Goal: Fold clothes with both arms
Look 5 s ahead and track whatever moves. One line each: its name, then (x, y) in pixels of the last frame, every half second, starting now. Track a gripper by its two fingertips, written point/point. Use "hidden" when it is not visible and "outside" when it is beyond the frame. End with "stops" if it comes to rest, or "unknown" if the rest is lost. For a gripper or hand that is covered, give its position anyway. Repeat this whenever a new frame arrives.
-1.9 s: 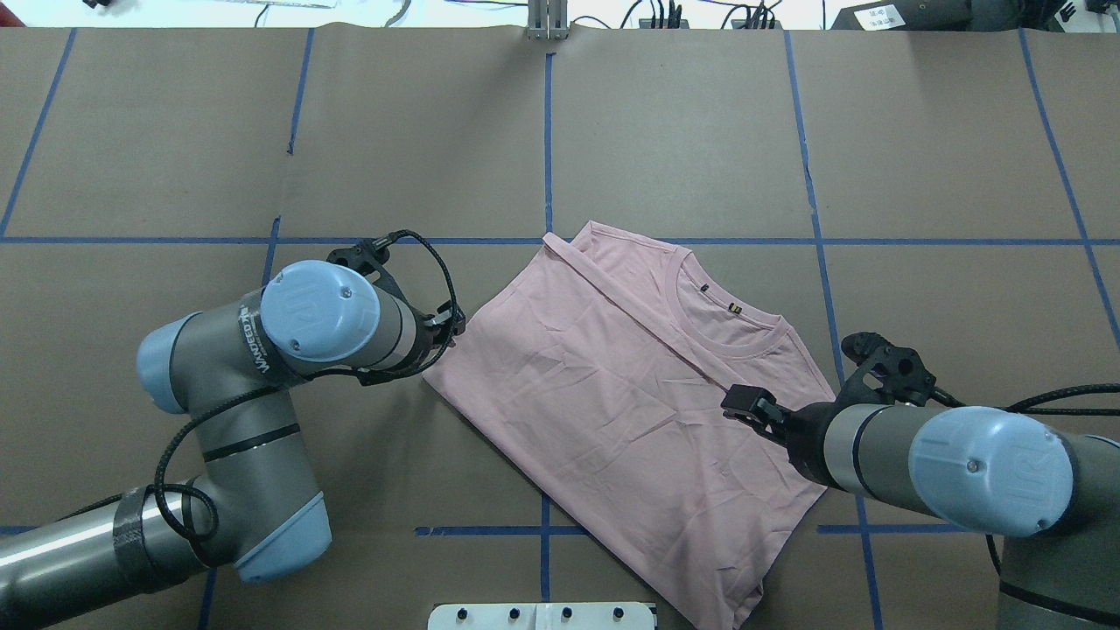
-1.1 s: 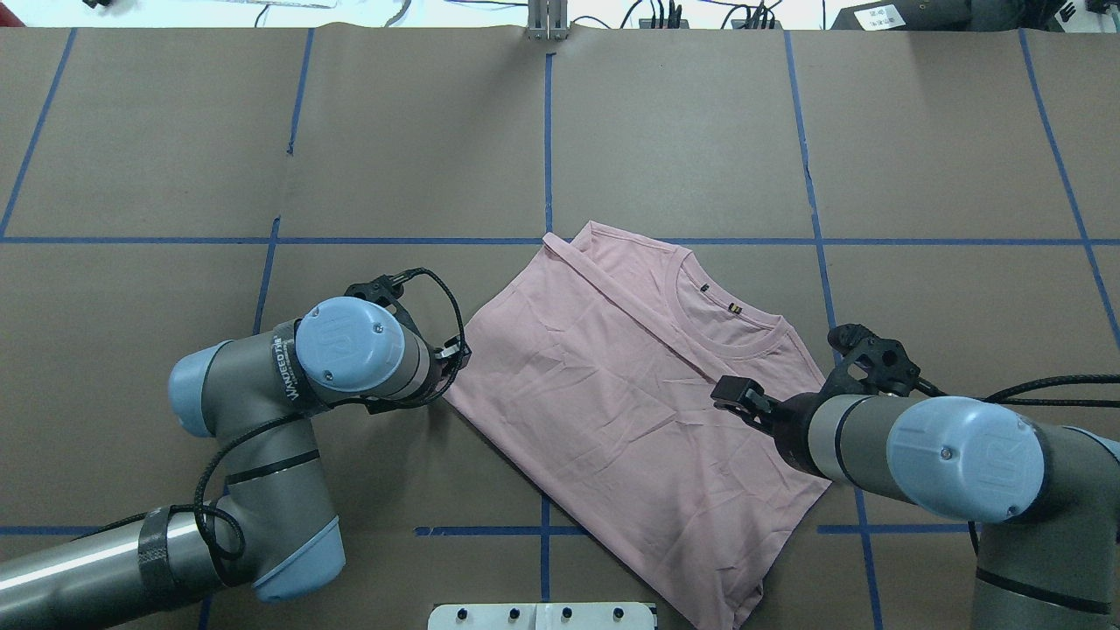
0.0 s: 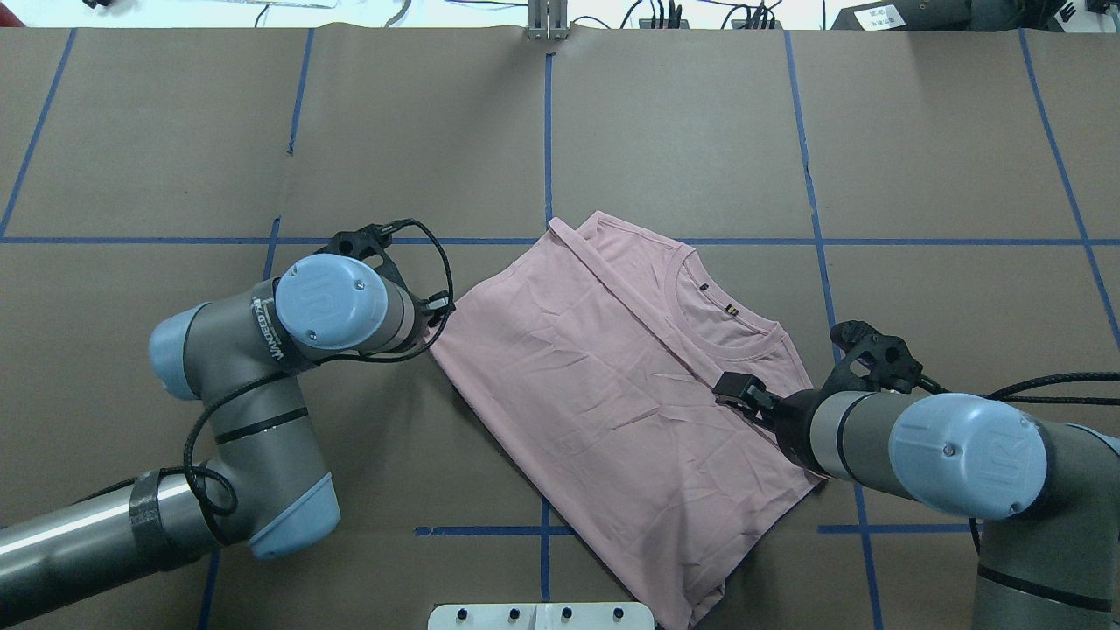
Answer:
pink T-shirt: (623, 401) (578, 355) (542, 300) (535, 289) stops
robot's left gripper: (425, 331)/(426, 330) (419, 213)/(419, 213) (428, 128)/(428, 128) (417, 135)/(440, 122) (409, 155)/(434, 140) (412, 160)/(437, 144) stops
robot's right gripper: (721, 398)/(781, 439) (725, 384)/(783, 426) (709, 380)/(766, 423) (624, 408)/(678, 447) (607, 423)/(656, 458) (610, 413)/(653, 444) (616, 410)/(656, 439) (611, 412)/(650, 440) (611, 412)/(648, 438) (621, 420)/(635, 430) (626, 423)/(626, 423)

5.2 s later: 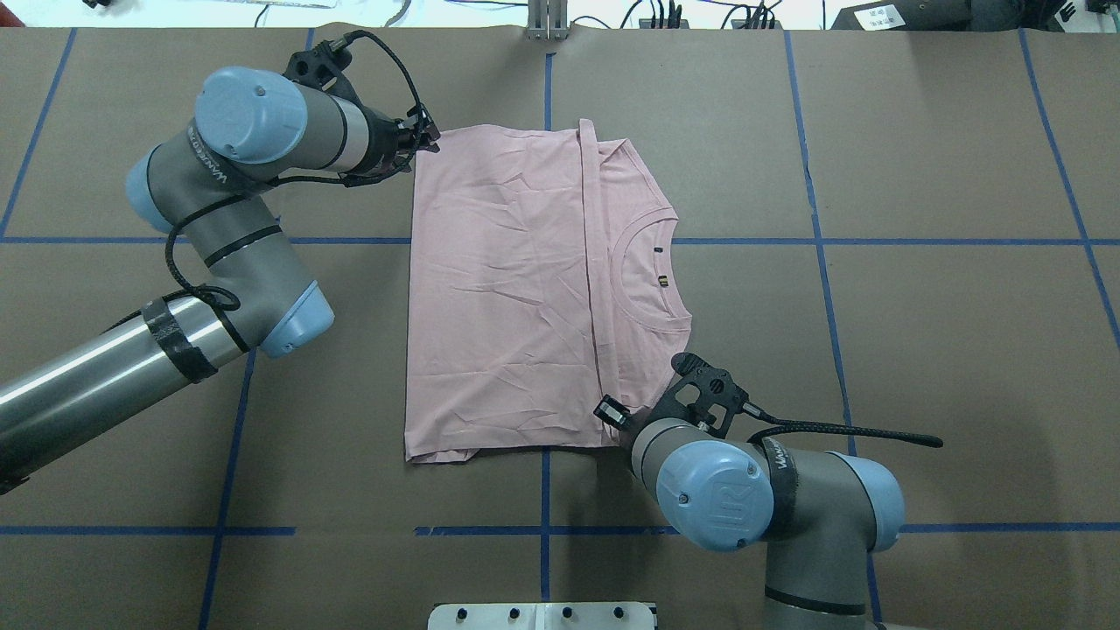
pink T-shirt: (535, 289) (543, 308) (549, 314) (549, 315) (549, 315) (549, 315) (549, 315) (550, 315) (555, 307) (560, 294) (565, 280)
robot's left gripper: (410, 166)/(436, 147) (405, 227)/(432, 206) (426, 381)/(460, 355) (416, 450)/(454, 421) (406, 466)/(444, 438) (409, 485)/(441, 461) (412, 488)/(434, 471) (427, 480)/(427, 479) (426, 480)/(426, 479) (417, 400)/(418, 399) (416, 271)/(417, 270)
robot's right gripper: (627, 422)/(627, 422) (635, 437)/(635, 437) (641, 445)/(641, 445) (640, 445)/(640, 445) (638, 444)/(638, 444) (638, 443)/(638, 443) (639, 442)/(639, 442) (639, 441)/(639, 441) (658, 446)/(658, 446) (657, 381)/(657, 381) (639, 242)/(639, 242)

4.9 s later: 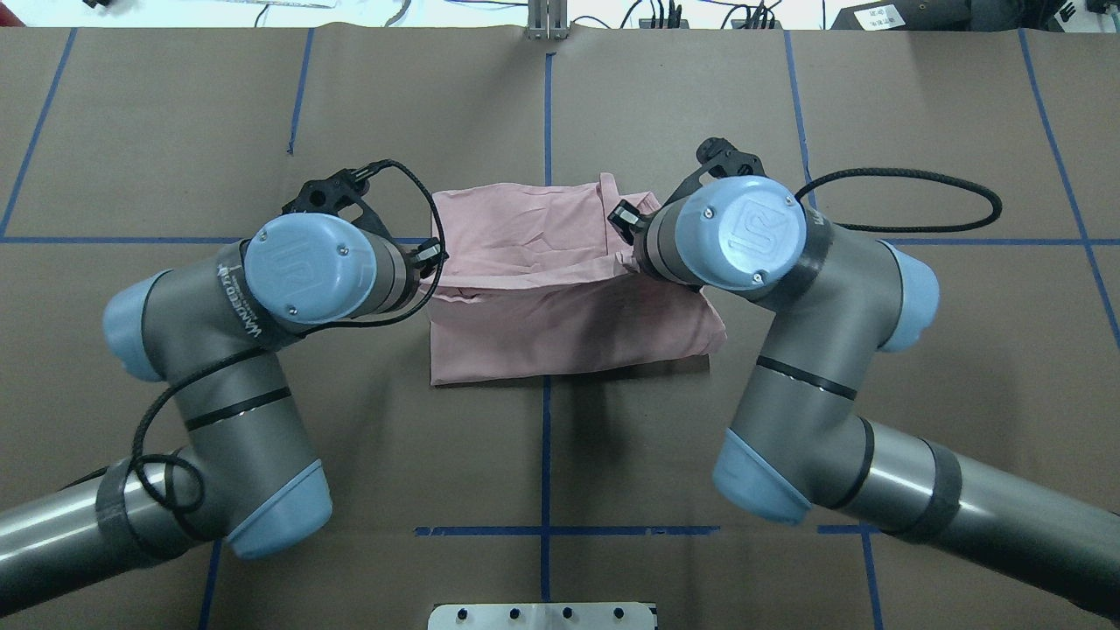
pink T-shirt: (565, 282) (560, 269) (558, 261) (561, 246) (577, 233) stops
robot's left gripper: (414, 281)/(415, 281) (424, 224)/(425, 224) (425, 205)/(426, 205) (417, 159)/(426, 154) (394, 144)/(423, 131) (287, 154)/(320, 149) outside/(37, 142) outside outside outside outside
robot's right gripper: (640, 251)/(640, 251) (635, 200)/(635, 200) (628, 181)/(628, 181) (628, 149)/(631, 150) (666, 68)/(706, 84) (817, 69)/(877, 78) (1012, 123)/(1076, 121) (1117, 210)/outside outside outside outside

